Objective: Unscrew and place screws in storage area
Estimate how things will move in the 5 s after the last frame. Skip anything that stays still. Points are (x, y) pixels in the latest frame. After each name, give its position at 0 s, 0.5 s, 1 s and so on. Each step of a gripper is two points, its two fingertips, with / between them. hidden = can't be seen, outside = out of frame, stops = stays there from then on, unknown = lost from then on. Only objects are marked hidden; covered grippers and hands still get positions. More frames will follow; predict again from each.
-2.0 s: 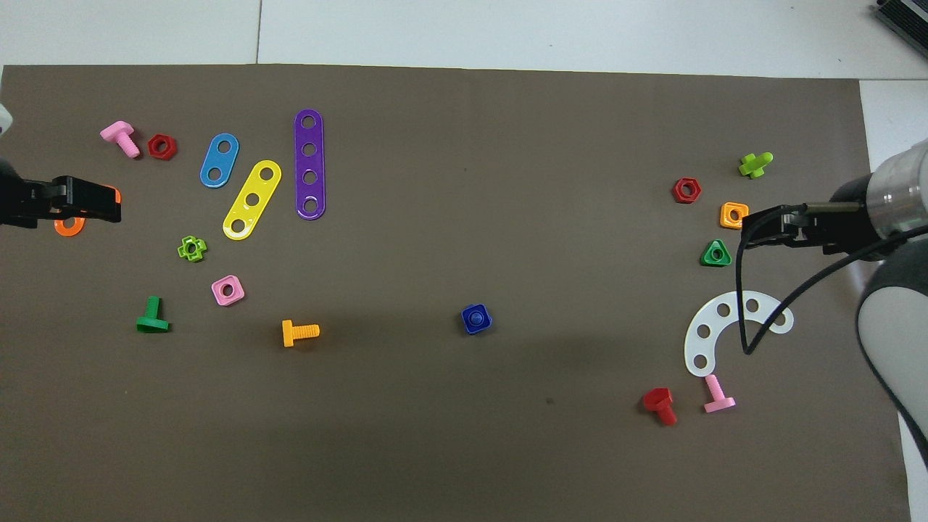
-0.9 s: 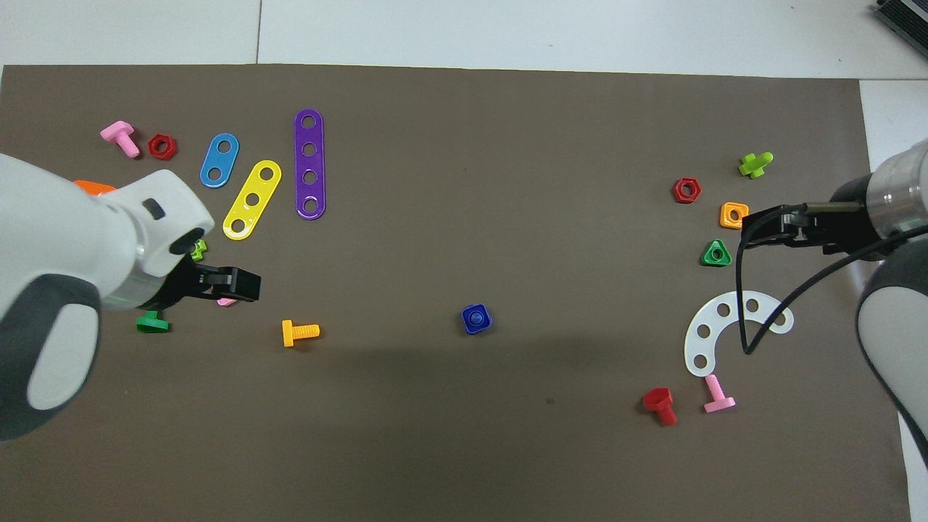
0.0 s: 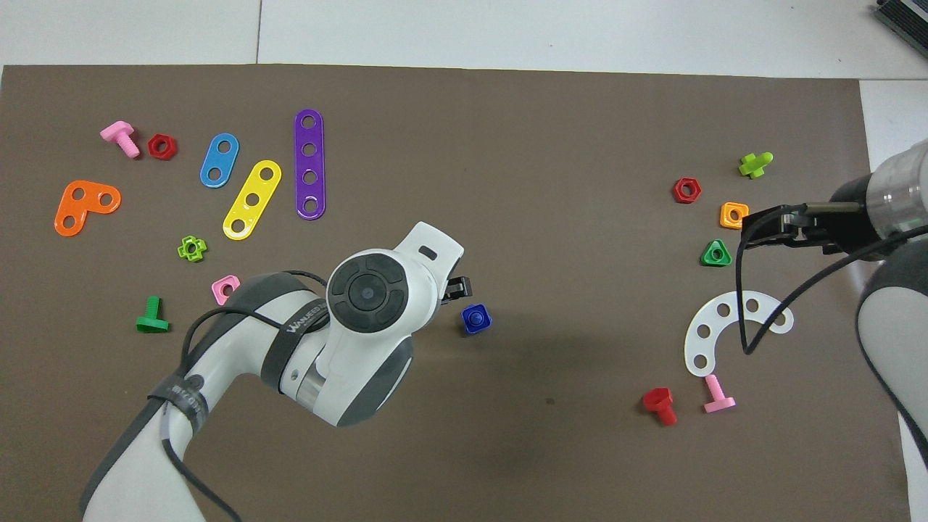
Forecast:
blue square nut: (476, 318) (476, 318) hidden hidden hidden (400, 246) (344, 241) (307, 261) stops
robot's left gripper: (450, 290)/(397, 301) (483, 290)/(436, 303) (495, 308)/(454, 321) (488, 314)/(463, 323) (480, 299)/(456, 310) (416, 239)/(392, 253) (355, 235)/(329, 241) (317, 257)/(293, 258) (310, 253)/(259, 253) (183, 274)/(120, 276) (96, 294)/(19, 294)
robot's right gripper: (825, 244)/(748, 239) (825, 244)/(748, 239) (825, 244)/(748, 239) (825, 244)/(748, 239) (825, 244)/(748, 239) (824, 244)/(748, 240) (759, 251)/(689, 252) (624, 263)/(562, 262) (529, 274)/(474, 273) (494, 289)/(446, 291) (486, 302)/(444, 305)

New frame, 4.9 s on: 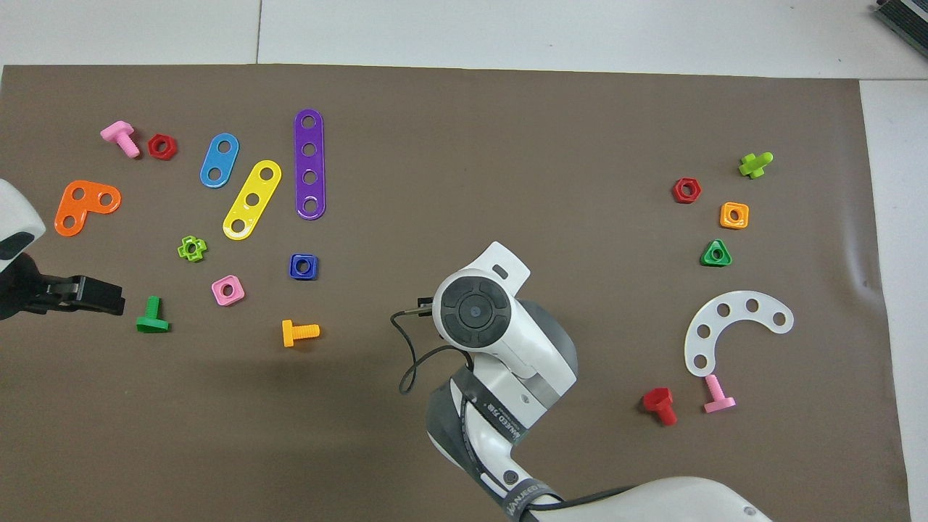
blue triangular-head screw: hidden hidden hidden (575, 274) (637, 255) (654, 250) stops
robot's left gripper: (112, 305)/(39, 305) (77, 253)/outside (82, 250)/(1, 250) (82, 250)/(1, 250) (81, 250)/(1, 249) (75, 247)/outside (64, 232)/outside (75, 231)/outside stops
robot's right gripper: (487, 300)/(443, 303) (477, 303)/(454, 305) (494, 293)/(483, 293) (595, 251)/(584, 252) (652, 241)/(640, 242) (663, 240)/(652, 241) (696, 231)/(647, 233) (763, 217)/(699, 214) (819, 218)/(743, 213) (833, 252)/(755, 246) (828, 252)/(750, 246)

